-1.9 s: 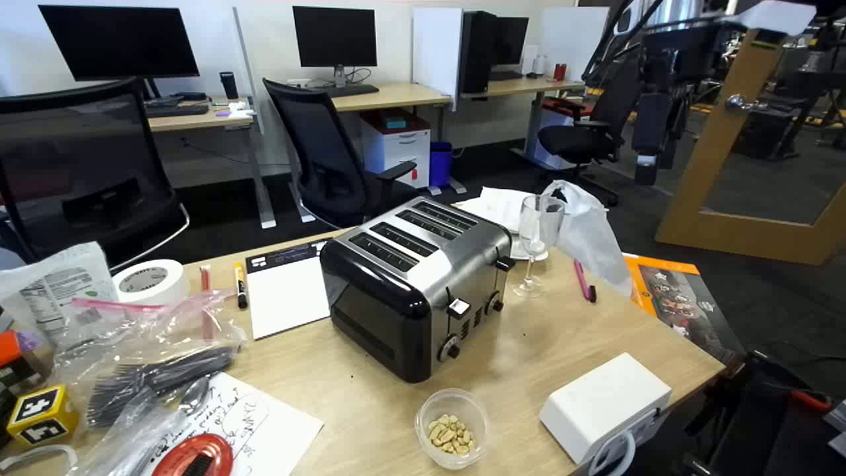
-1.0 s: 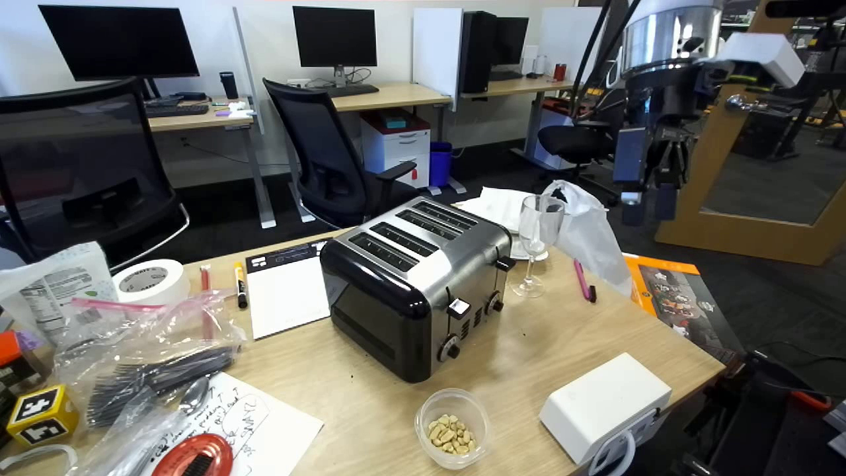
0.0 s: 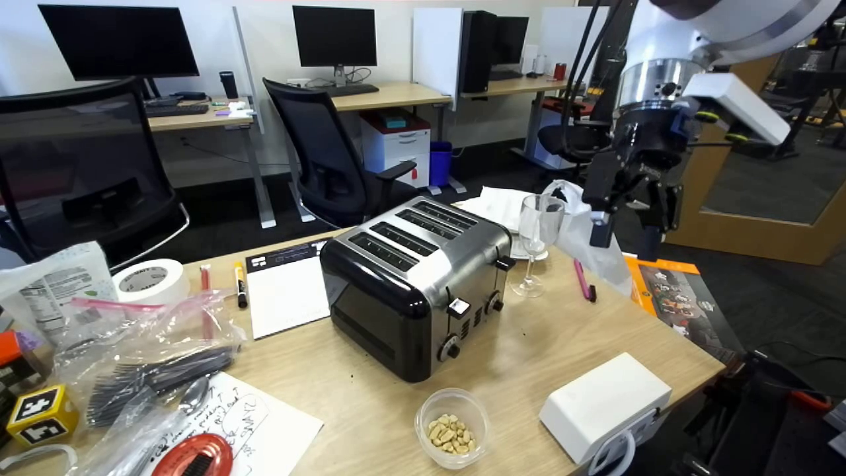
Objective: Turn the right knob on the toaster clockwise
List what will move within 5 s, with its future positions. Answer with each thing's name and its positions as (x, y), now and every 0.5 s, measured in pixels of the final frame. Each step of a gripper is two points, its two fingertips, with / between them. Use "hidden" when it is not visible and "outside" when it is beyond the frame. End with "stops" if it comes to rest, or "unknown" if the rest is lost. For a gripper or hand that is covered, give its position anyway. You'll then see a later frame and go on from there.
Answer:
gripper: (642, 258)/(601, 247) (635, 296)/(584, 271) (631, 298)/(579, 270) (595, 325)/(543, 286) (589, 333)/(540, 292) (586, 334)/(538, 292) (558, 326)/(523, 281) (552, 329)/(524, 288) (551, 328)/(523, 288) (540, 327)/(519, 291) (532, 328)/(519, 295)

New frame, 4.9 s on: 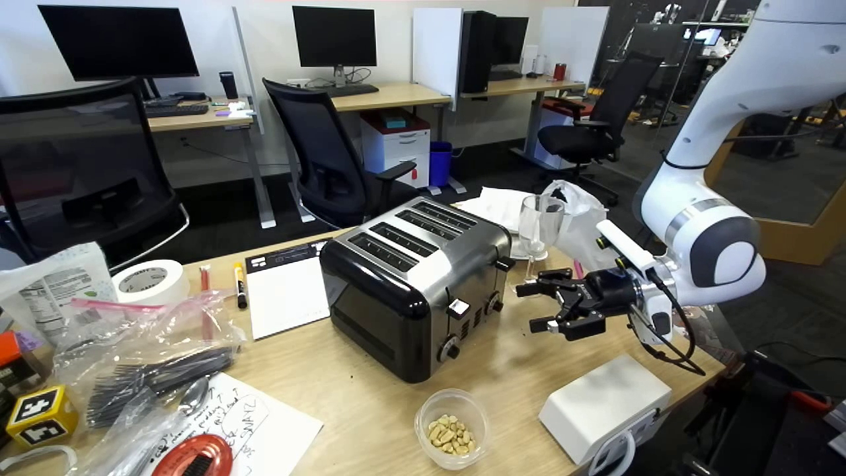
gripper: (532, 328)/(519, 295) (532, 328)/(519, 295) (520, 314)/(516, 285) (515, 330)/(514, 301) (507, 321)/(514, 296) (509, 317)/(520, 295) (506, 313)/(517, 292) stops

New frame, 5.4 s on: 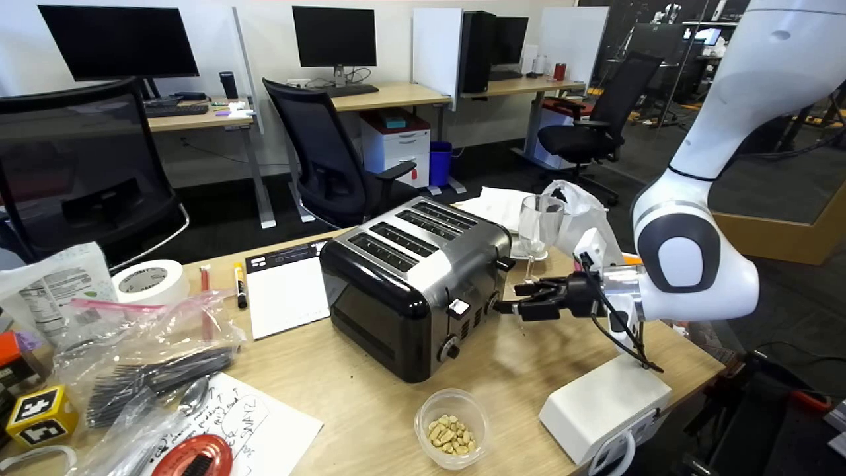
gripper: (502, 310)/(516, 292) (497, 315)/(510, 299) (496, 311)/(505, 301) (498, 314)/(507, 303) (498, 312)/(501, 308) stops

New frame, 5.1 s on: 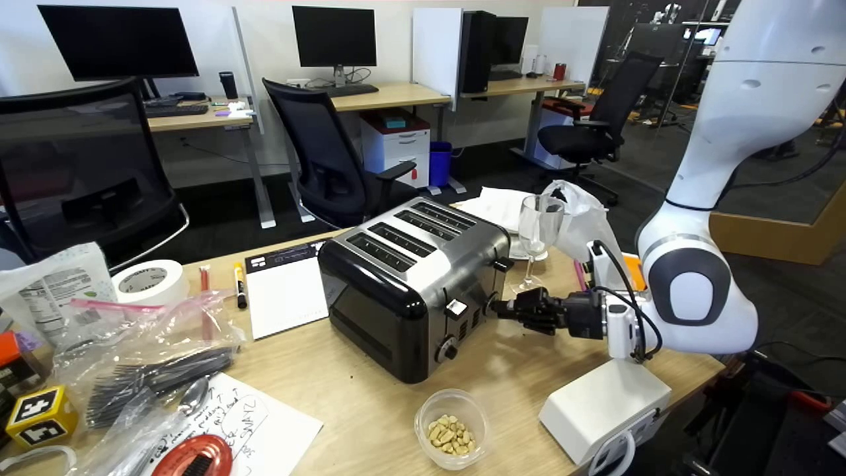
gripper: (496, 309)/(499, 314) (497, 308)/(499, 314) (497, 307)/(499, 314) (497, 304)/(498, 312) (497, 300)/(497, 308) (497, 300)/(498, 311) (499, 297)/(500, 319) (501, 293)/(502, 321) (514, 296)/(518, 326) (515, 303)/(520, 319) (531, 300)/(535, 302)

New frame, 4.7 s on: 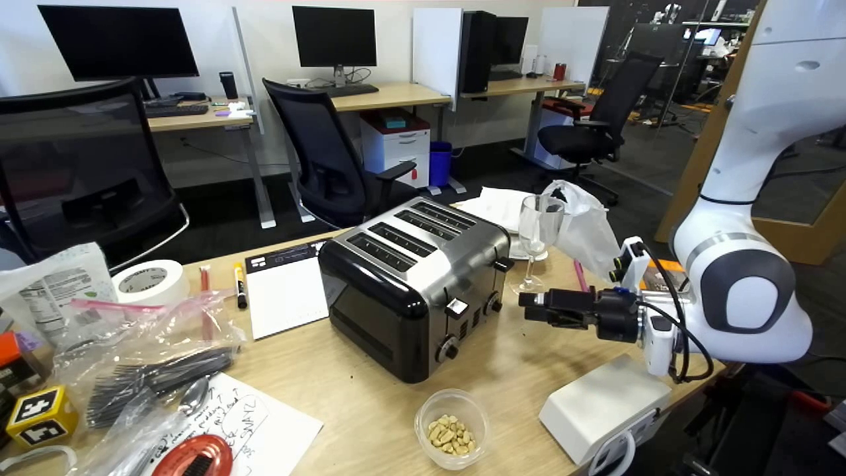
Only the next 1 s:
gripper: (520, 304)/(525, 314) (535, 297)/(539, 294) (537, 286)/(541, 274)

